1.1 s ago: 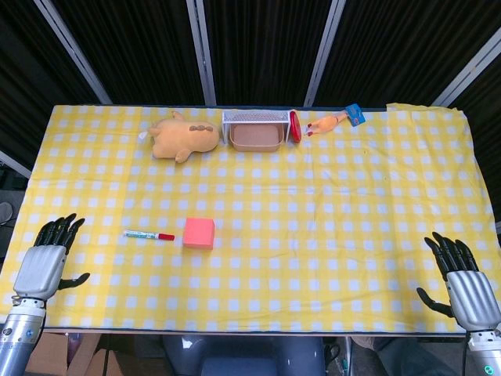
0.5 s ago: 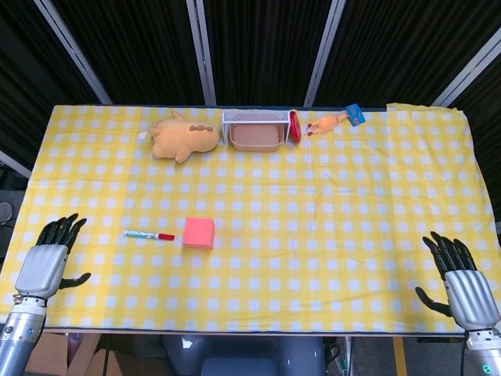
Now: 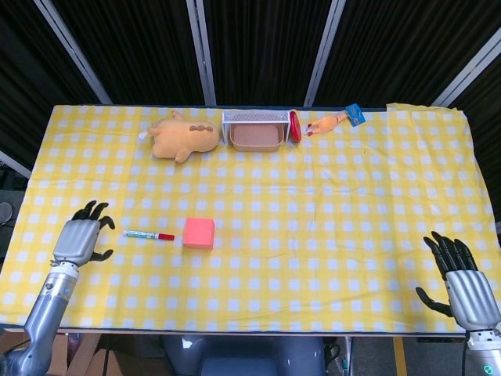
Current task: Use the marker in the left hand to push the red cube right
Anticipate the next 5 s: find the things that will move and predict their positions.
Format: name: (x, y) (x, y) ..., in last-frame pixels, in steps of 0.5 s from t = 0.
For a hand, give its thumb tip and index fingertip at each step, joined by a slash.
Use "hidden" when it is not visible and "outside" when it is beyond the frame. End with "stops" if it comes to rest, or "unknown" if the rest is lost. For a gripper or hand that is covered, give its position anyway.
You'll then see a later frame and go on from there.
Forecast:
white marker with red cap: (149, 235) (149, 235) (149, 236) (149, 238) (151, 238) (165, 235) (189, 236) (211, 237) (213, 237) (220, 236) (240, 234)
red cube: (199, 233) (199, 233) (199, 233) (199, 233) (199, 233) (203, 233) (227, 234) (250, 234) (250, 234) (258, 234) (277, 235)
left robot hand: (112, 251)/(114, 228) (136, 242)/(137, 225) (143, 241)/(144, 231) (145, 241)/(144, 234) (147, 242)/(146, 235) (162, 239)/(161, 233) (186, 239)/(185, 233) (206, 240)/(205, 233) (207, 240)/(207, 234) (215, 239)/(214, 233) (234, 238)/(233, 232)

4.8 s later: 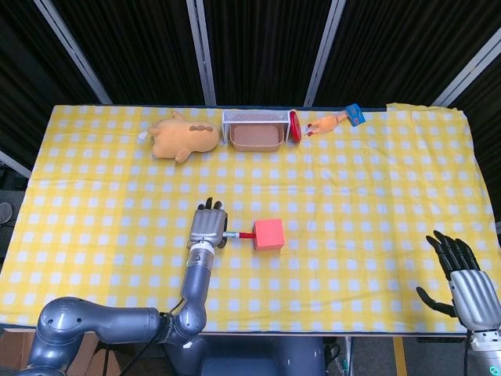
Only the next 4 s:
white marker with red cap: (231, 234) (253, 234) (257, 235) (264, 236) (272, 237) (256, 231) (205, 229) (161, 233) (157, 234)
red cube: (268, 234) (290, 236) (297, 236) (303, 237) (311, 239) stops
left robot hand: (225, 238)/(225, 232) (247, 237)/(247, 231) (252, 239)/(252, 232) (258, 238)/(258, 232) (266, 239)/(266, 233) (251, 234)/(251, 228) (199, 232)/(199, 226) (154, 237)/(154, 227) (146, 240)/(146, 219)

